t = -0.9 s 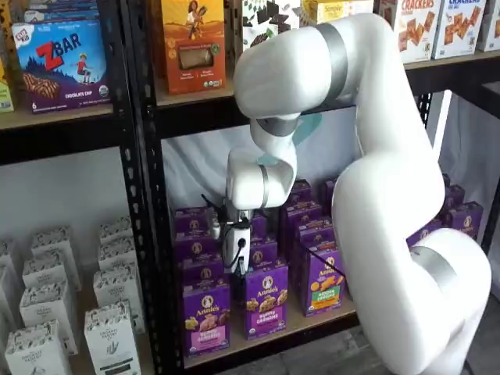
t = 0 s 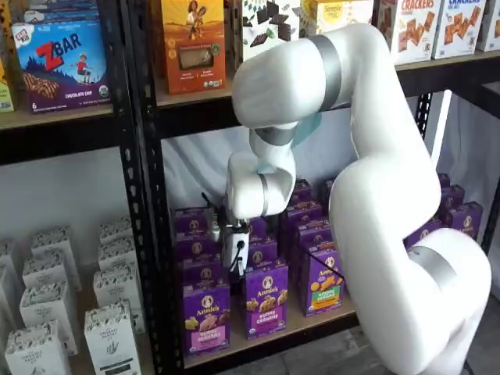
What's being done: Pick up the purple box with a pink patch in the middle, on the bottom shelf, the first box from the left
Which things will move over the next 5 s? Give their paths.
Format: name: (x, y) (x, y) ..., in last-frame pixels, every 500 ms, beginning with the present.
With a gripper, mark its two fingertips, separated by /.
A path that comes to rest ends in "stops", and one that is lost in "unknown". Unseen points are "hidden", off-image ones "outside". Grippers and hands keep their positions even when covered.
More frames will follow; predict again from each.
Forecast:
robot gripper: (236, 291)/(232, 273) (230, 296)/(227, 277) (225, 304)/(222, 284) (223, 307)/(220, 286) (221, 309)/(218, 288) (221, 310)/(217, 290) (220, 312)/(217, 291) (219, 311)/(216, 293) (219, 310)/(216, 295) stops

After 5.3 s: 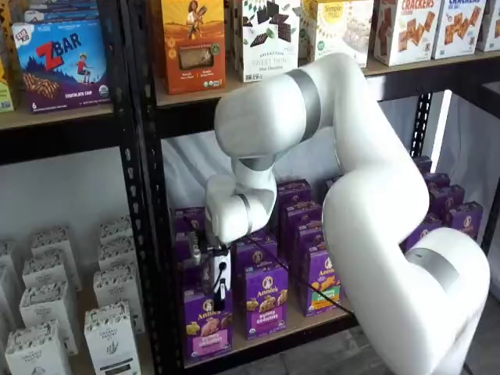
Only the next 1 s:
purple box with pink patch: (208, 324) (215, 328) (225, 323)
robot gripper: (220, 310)/(218, 300) (227, 312)/(224, 302) (237, 305)/(234, 295)

